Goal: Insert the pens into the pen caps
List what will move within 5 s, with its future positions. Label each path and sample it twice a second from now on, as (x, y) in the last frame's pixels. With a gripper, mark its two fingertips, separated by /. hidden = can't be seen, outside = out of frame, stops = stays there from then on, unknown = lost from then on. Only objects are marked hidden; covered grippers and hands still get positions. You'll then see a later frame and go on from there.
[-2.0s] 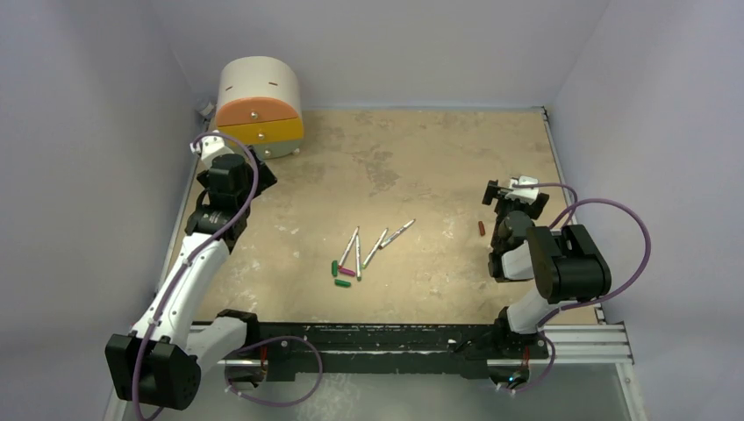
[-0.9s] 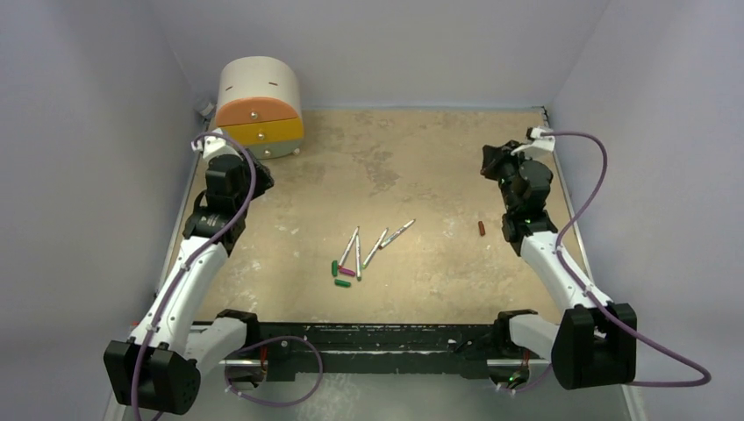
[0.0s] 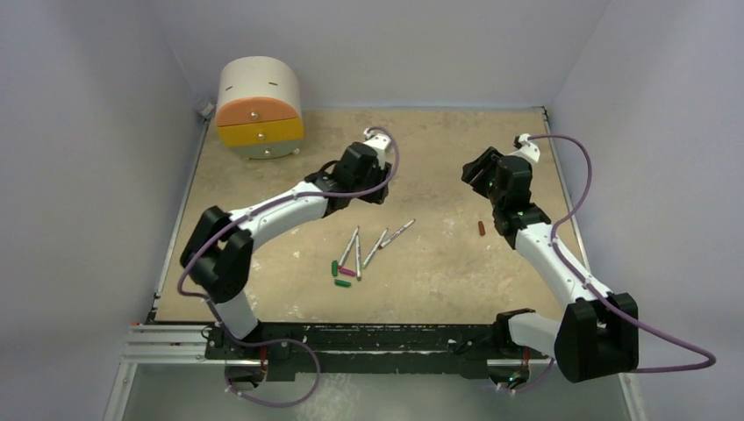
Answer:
white pen with brown tip: (398, 233) (398, 233) (398, 233) (398, 233) (396, 233) (393, 233) hidden hidden hidden hidden (424, 184)
robot's left gripper: (377, 188)/(387, 192) (393, 199)/(410, 211) (396, 216)/(410, 229) (395, 226)/(406, 237) (403, 233)/(403, 234) (404, 210)/(405, 211) (421, 186)/(422, 187) (428, 182)/(430, 183) (428, 180)/(433, 183) (418, 175)/(436, 188) (423, 171)/(439, 184)
robot's right gripper: (466, 165)/(481, 174) (485, 165)/(500, 174) (488, 170)/(501, 178) (487, 171)/(500, 179) (486, 172)/(499, 179) (470, 163)/(488, 168) (444, 162)/(456, 159) (428, 166)/(438, 162) (430, 164)/(430, 164) (430, 161)/(430, 161) (431, 156)/(431, 156)

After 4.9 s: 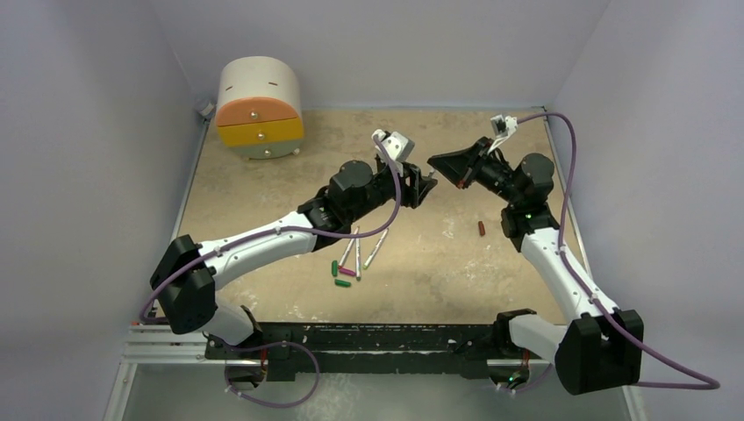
white pen with brown tip: (424, 184) (424, 184) (423, 183) (390, 164) (382, 169) (380, 173) (378, 175) stops
brown pen cap: (481, 228) (481, 228) (481, 228) (481, 228) (481, 228) (481, 228) hidden hidden (471, 240) stops
robot's left gripper: (420, 168)/(436, 180) (426, 179)/(435, 188) (430, 182)/(432, 184) (392, 165)/(394, 166) (385, 173)/(387, 174) (383, 176)/(384, 177) (380, 177)/(382, 177) stops
robot's right gripper: (431, 157)/(431, 157) (432, 155)/(432, 155) (430, 158)/(435, 154) (477, 174)/(478, 174) (476, 202)/(484, 209) (478, 210)/(488, 219) (475, 216)/(484, 223) (460, 223)/(469, 230) (466, 223)/(476, 232) (470, 236)/(480, 247) (475, 232)/(482, 238)

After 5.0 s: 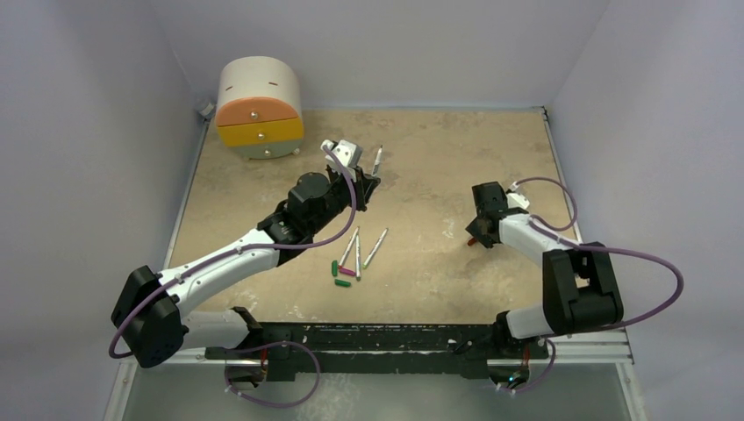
white pen with brown tip: (373, 176) (371, 174) (369, 176) (368, 177) (379, 178) (401, 177) (406, 176) (410, 176) stops
brown pen cap: (472, 241) (472, 241) (472, 240) (467, 233) (457, 200) (435, 139) (430, 132) (427, 132) (424, 131) stops
robot's left gripper: (376, 177)/(378, 178) (374, 176)/(376, 177) (372, 178)/(374, 179) (369, 178)/(371, 179) (385, 182)/(387, 183) (406, 181)/(408, 182) (415, 185)/(416, 185) stops
robot's right gripper: (475, 232)/(482, 238) (475, 232)/(482, 237) (470, 234)/(479, 240) (472, 235)/(472, 235) (458, 188)/(458, 188) (436, 131)/(436, 131) (428, 123)/(428, 123) (426, 125)/(426, 125) stops

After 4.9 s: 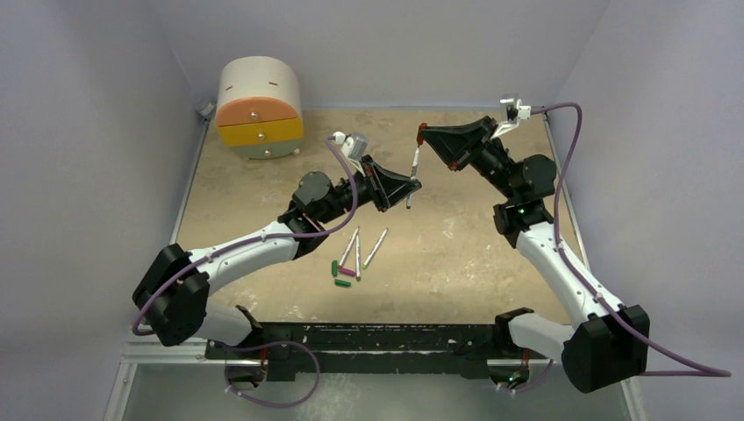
white pen with brown tip: (414, 177) (413, 176) (412, 173) (412, 170) (412, 171) (412, 171) (414, 168) (423, 161) (424, 169) (425, 175) (424, 166)
brown pen cap: (421, 135) (420, 136) (418, 140) (418, 143) (419, 146) (420, 147) (421, 142) (431, 136) (433, 147) (434, 153) (431, 142)
robot's left gripper: (419, 182)/(420, 183) (418, 181)/(419, 182) (418, 178)/(420, 179) (416, 171)/(418, 172) (417, 174)/(418, 176) (418, 173)/(419, 175) (421, 170)/(422, 172) (427, 162)/(429, 164) (428, 169)/(429, 171) (428, 174)/(430, 176) (429, 178)/(430, 180)
robot's right gripper: (422, 129)/(422, 129) (422, 129)/(422, 129) (419, 134)/(419, 134) (419, 139)/(419, 139) (419, 140)/(424, 135) (420, 134)/(426, 129) (420, 135)/(420, 135) (425, 132)/(425, 132) (427, 143)/(428, 143) (428, 150)/(428, 150) (428, 156)/(429, 155)

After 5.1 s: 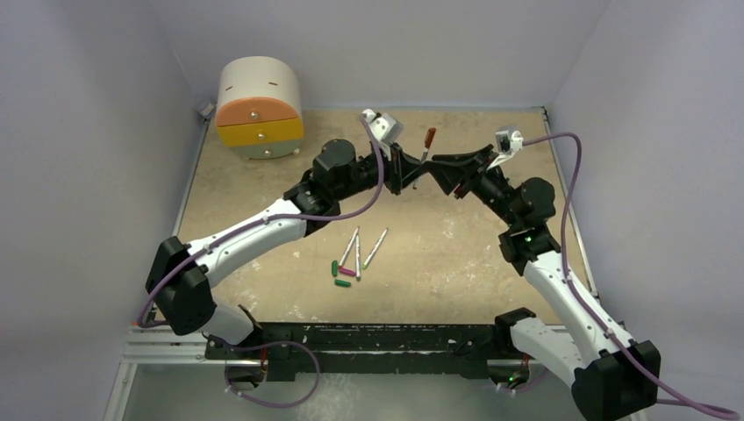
white pen with brown tip: (423, 162) (389, 163) hidden (317, 194) (318, 200) stops
brown pen cap: (430, 137) (395, 139) hidden hidden hidden hidden hidden hidden (320, 186) stops
robot's left gripper: (427, 163)/(429, 165) (393, 168)/(395, 169) (340, 177)/(342, 177) (314, 195)/(316, 195) (317, 206)/(320, 206) (315, 205)/(321, 206) (330, 162)/(338, 163) (382, 214)/(392, 220) (379, 226)/(389, 231) (376, 239)/(384, 244) (379, 242)/(380, 243)
robot's right gripper: (422, 164)/(428, 159) (423, 166)/(427, 162) (422, 167)/(422, 167) (413, 172)/(416, 170) (410, 175)/(416, 172) (410, 175)/(417, 171) (405, 189)/(416, 187) (440, 178)/(457, 182) stops

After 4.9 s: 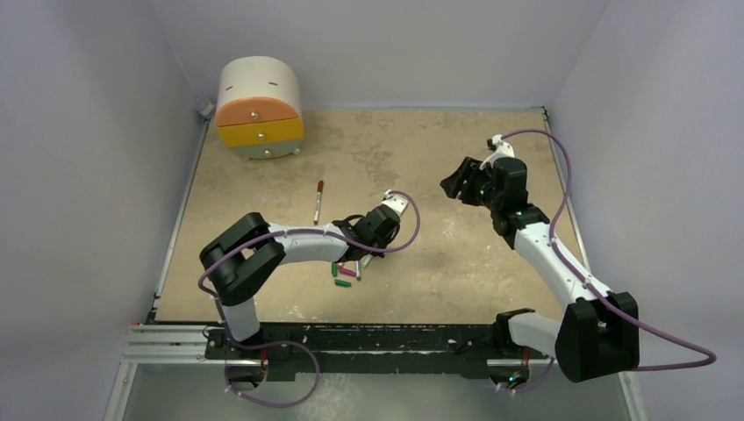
white pen with green tip: (375, 248) (374, 206) (309, 186) (301, 191) (297, 193) stops
robot's left gripper: (379, 242)/(381, 243) (375, 211)/(377, 212) (310, 177)/(312, 177) (298, 184)/(300, 183) (294, 184)/(295, 184) stops
robot's right gripper: (442, 182)/(458, 185) (438, 187)/(450, 188) (378, 235)/(388, 229) (345, 257)/(349, 252) (328, 265)/(336, 256) (330, 278)/(339, 268) (326, 275)/(334, 267) (323, 268)/(332, 260) (325, 267)/(332, 260) (325, 268)/(329, 264) (331, 269)/(331, 269)

